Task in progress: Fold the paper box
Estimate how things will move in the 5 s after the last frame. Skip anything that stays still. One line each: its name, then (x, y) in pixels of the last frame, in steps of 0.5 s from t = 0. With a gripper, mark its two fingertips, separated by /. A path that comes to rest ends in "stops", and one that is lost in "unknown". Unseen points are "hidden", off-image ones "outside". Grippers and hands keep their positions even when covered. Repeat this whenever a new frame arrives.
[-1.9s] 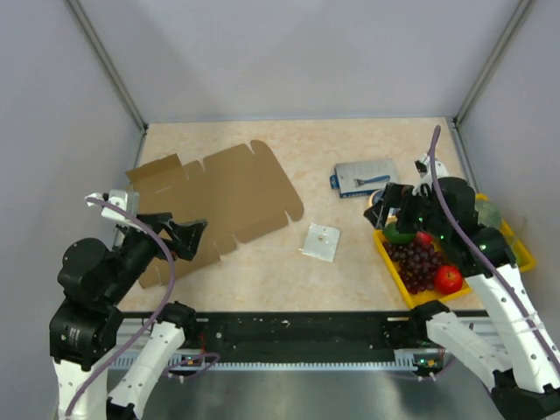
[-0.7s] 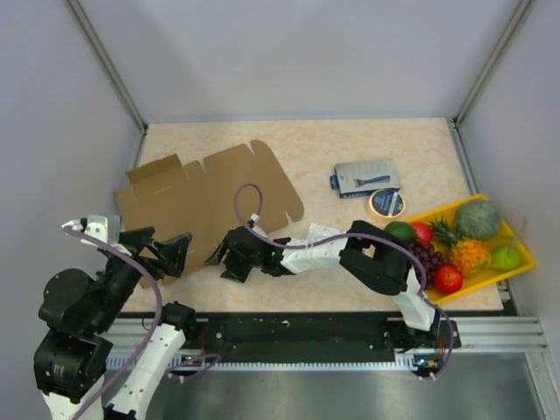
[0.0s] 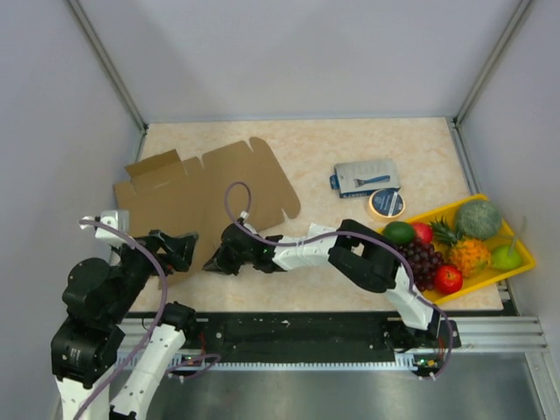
brown cardboard box blank: (205, 206) (213, 187) (218, 182) (222, 181) (203, 169) (183, 139) (244, 168) (285, 192) (279, 200) (283, 205) (279, 209)
grey and blue razor package: (365, 178) (365, 178) (365, 178) (365, 178) (365, 178) (365, 178) (365, 178) (371, 172) (378, 168) stops
robot's left gripper: (165, 234)/(195, 232) (182, 272)/(199, 246) (210, 267)/(220, 241) (208, 243)/(212, 227) (195, 224)/(195, 224) (183, 173)/(183, 173) (219, 211)/(219, 211) (215, 225)/(215, 225) (204, 210)/(204, 210) (206, 214)/(206, 214) (206, 214)/(206, 214)
robot's right gripper: (205, 267)/(206, 267) (227, 235)/(227, 235) (239, 223)/(239, 223) (239, 223)/(239, 223) (239, 234)/(249, 238) (293, 190)/(309, 170) (319, 189)/(338, 169) (302, 202)/(319, 182) (280, 188)/(292, 167) (256, 150)/(257, 124) (256, 154)/(254, 145)

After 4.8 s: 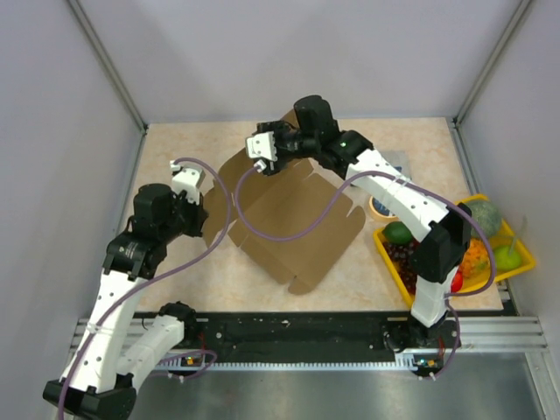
brown cardboard box blank: (283, 206) (269, 214) (257, 211) (259, 153) (273, 108) (299, 98) (302, 105) (301, 126) (316, 169) (320, 210) (297, 231)
small clear plastic bag: hidden hidden (300, 263) (289, 263) (283, 262) (283, 262) (275, 250) (219, 227) (178, 220) (175, 222) hidden
robot's left gripper: (207, 213)/(207, 213) (199, 211)/(199, 211) (170, 202)/(189, 203) (172, 214)/(186, 210) (235, 267)/(243, 262) (260, 270)/(269, 263) (269, 262)/(269, 262) (191, 216)/(191, 216) (161, 239)/(167, 227) (153, 216)/(165, 203) (230, 193)/(241, 192)
robot's right gripper: (256, 159)/(253, 137) (254, 153)/(254, 153) (256, 144)/(256, 144) (292, 96)/(292, 96) (315, 55)/(315, 55) (311, 55)/(311, 55) (313, 62)/(313, 62) (312, 94)/(312, 94) (349, 116)/(349, 116) (310, 150)/(310, 150) (298, 153)/(298, 153)

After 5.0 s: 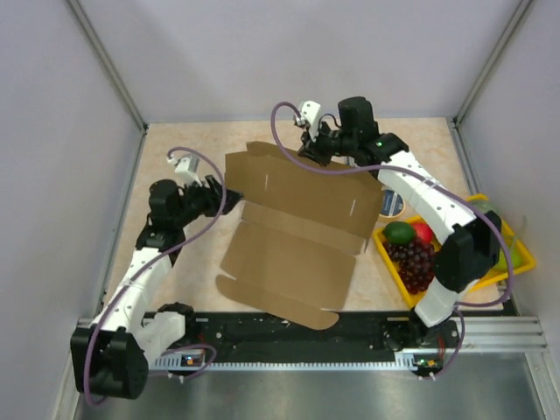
brown cardboard box blank: (297, 231) (295, 232) (294, 232) (294, 233) (295, 233) (296, 235) (299, 233) (290, 233) (280, 240) stops
robot's left gripper: (229, 193)/(241, 192) (231, 149)/(247, 157) (240, 151)/(249, 160) (232, 137)/(241, 145) (245, 150)/(252, 159) (251, 163)/(251, 163) (250, 160)/(250, 160) (248, 156)/(248, 156) (253, 157)/(262, 154) (259, 156)/(264, 150) (234, 175)/(244, 171)
robot's right gripper: (298, 153)/(298, 153) (292, 155)/(292, 155) (290, 158)/(290, 158) (291, 159)/(291, 159) (290, 157)/(290, 157) (290, 158)/(290, 157) (291, 159)/(292, 153) (283, 163)/(283, 163) (281, 170)/(281, 170) (283, 168)/(283, 168) (286, 167)/(286, 167)

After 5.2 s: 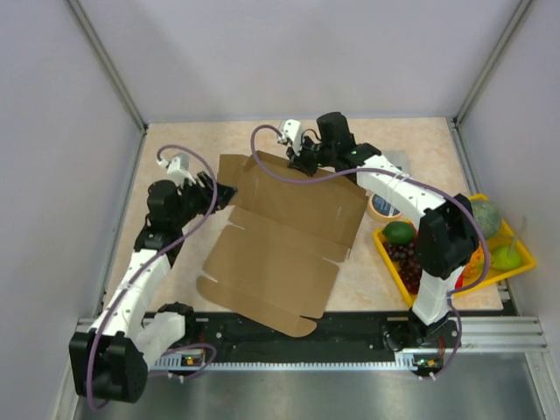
brown cardboard box blank: (283, 241) (283, 241) (283, 241) (282, 247) (280, 253) (282, 252) (285, 246) (285, 246) (285, 247) (283, 247) (280, 247)
robot's left gripper: (226, 192)/(236, 189) (227, 230)/(240, 224) (231, 217)/(242, 212) (242, 206)/(244, 206) (243, 219)/(248, 217) (225, 194)/(240, 194) (235, 172)/(246, 175) (244, 170)/(245, 171) (239, 175)/(239, 175) (234, 179)/(234, 179) (230, 180)/(230, 180)
robot's right gripper: (287, 166)/(287, 166) (286, 165)/(286, 165) (286, 166)/(286, 166) (285, 165)/(285, 165) (282, 179)/(282, 179) (284, 180)/(284, 180) (280, 173)/(280, 173) (280, 174)/(280, 173) (301, 173)/(331, 161) (291, 169)/(300, 191) (283, 172)/(286, 189)

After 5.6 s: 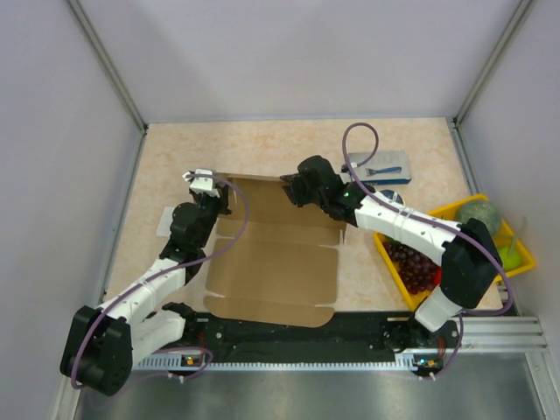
brown cardboard box blank: (277, 247) (280, 243) (282, 241) (282, 242) (282, 242) (282, 241) (282, 241) (283, 241) (283, 241) (283, 241) (289, 242)
robot's left gripper: (228, 181)/(228, 181) (225, 183)/(232, 184) (213, 202)/(229, 200) (215, 206)/(225, 201) (207, 240)/(212, 236) (212, 241)/(214, 239) (226, 224)/(227, 222) (215, 227)/(225, 219) (218, 238)/(226, 230) (229, 227)/(229, 227) (236, 228)/(236, 228)

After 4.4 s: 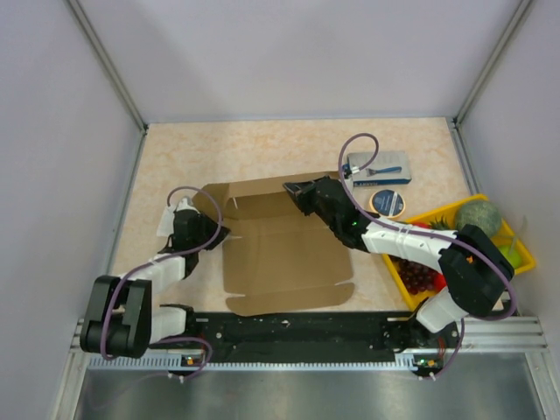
robot's left gripper: (228, 229)/(228, 229) (235, 227)/(235, 227) (242, 222)/(250, 220) (244, 223)/(254, 222) (229, 205)/(251, 203) (236, 199)/(256, 190) (244, 196)/(253, 192) (225, 199)/(247, 193) (222, 245)/(232, 239) (228, 235)/(232, 233) (219, 232)/(229, 224)

